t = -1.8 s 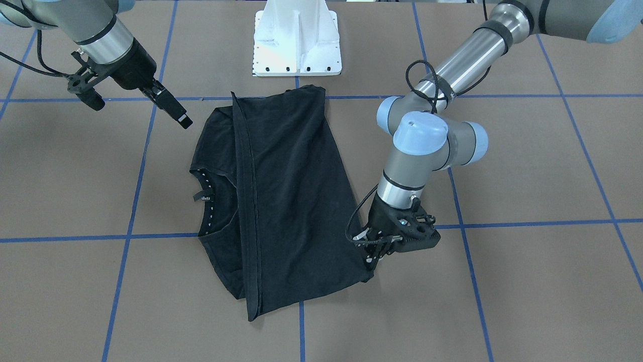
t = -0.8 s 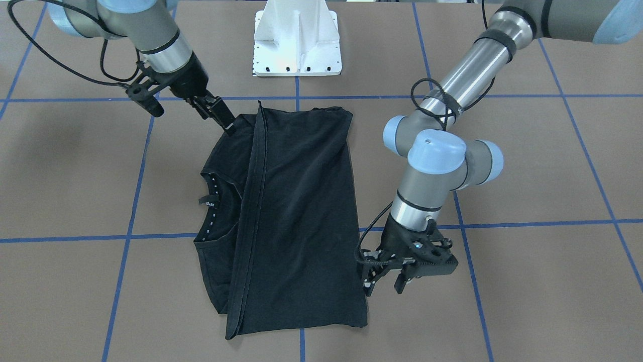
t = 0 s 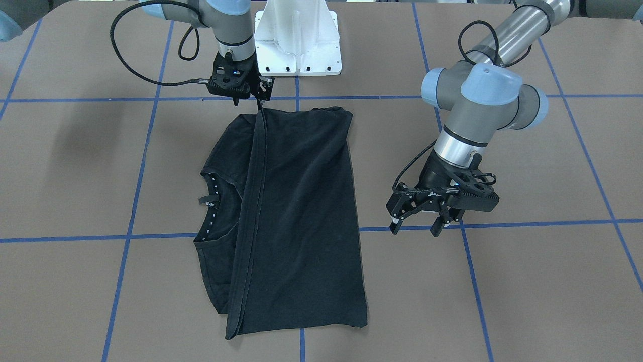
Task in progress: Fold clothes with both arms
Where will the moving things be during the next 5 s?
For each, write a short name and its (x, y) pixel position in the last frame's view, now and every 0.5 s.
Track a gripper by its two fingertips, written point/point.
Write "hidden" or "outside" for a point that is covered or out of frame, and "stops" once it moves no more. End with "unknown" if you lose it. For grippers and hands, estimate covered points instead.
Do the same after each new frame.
black T-shirt: (286, 221) (286, 221) (286, 221) (286, 221) (283, 216) (279, 211) stops
robot's right gripper: (260, 108)/(238, 104) (265, 104)/(243, 106) (269, 110)/(250, 113) (261, 113)/(257, 113) (247, 113)/(247, 113) (230, 101)/(230, 101) (227, 101)/(226, 101) (249, 111)/(225, 104) (249, 119)/(230, 104) stops

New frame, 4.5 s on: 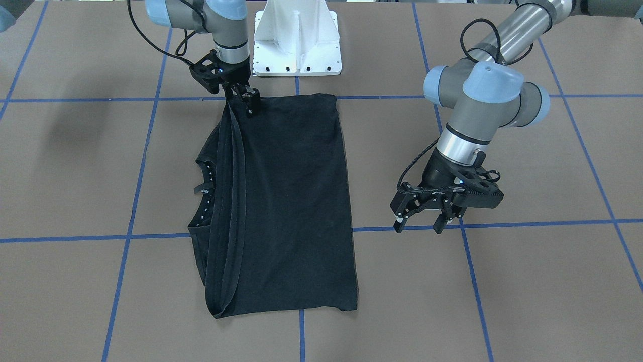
robot's left gripper: (434, 232)/(398, 231) (434, 232)/(398, 231) (434, 232)/(398, 230) (434, 231)/(398, 230) (433, 230)/(397, 229) (433, 229)/(396, 228) (433, 226)/(397, 224) (402, 188)/(371, 187) (361, 125)/(338, 124) (345, 103)/(328, 104) (338, 96)/(324, 98)
robot's right gripper: (250, 117)/(230, 101) (248, 118)/(230, 102) (247, 118)/(230, 104) (246, 119)/(232, 107) (248, 120)/(233, 108) (246, 122)/(236, 113) (242, 118)/(241, 117) (242, 113)/(241, 112) (237, 109)/(236, 108) stops

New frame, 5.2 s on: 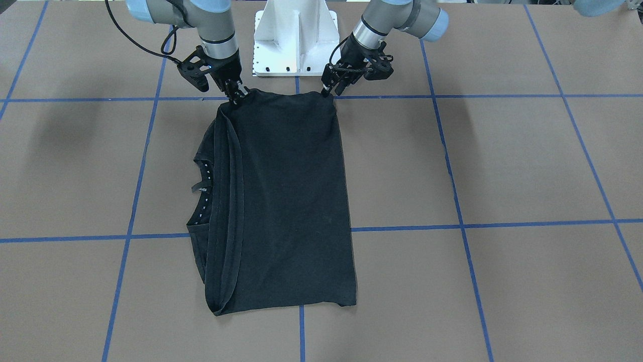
black T-shirt: (276, 203) (276, 203) (276, 203) (276, 197) (275, 185) (274, 174) (275, 198) (276, 220) (274, 225) (273, 230) (272, 231)
robot's left gripper: (335, 95)/(322, 96) (331, 97)/(322, 98) (327, 98)/(326, 98) (326, 88)/(325, 88) (323, 68)/(323, 68) (323, 62)/(322, 62) (341, 134)/(341, 134) (350, 204)/(350, 204) (377, 269)/(362, 273) (404, 271)/(372, 277) (476, 245)/(438, 237)
robot's right gripper: (236, 108)/(235, 108) (236, 108)/(235, 108) (236, 109)/(235, 108) (236, 108)/(235, 108) (232, 95)/(231, 94) (224, 93)/(223, 92) (216, 149)/(215, 148) (214, 212)/(213, 210) (223, 284)/(213, 275) (217, 304)/(187, 277) (95, 288)/(60, 272)

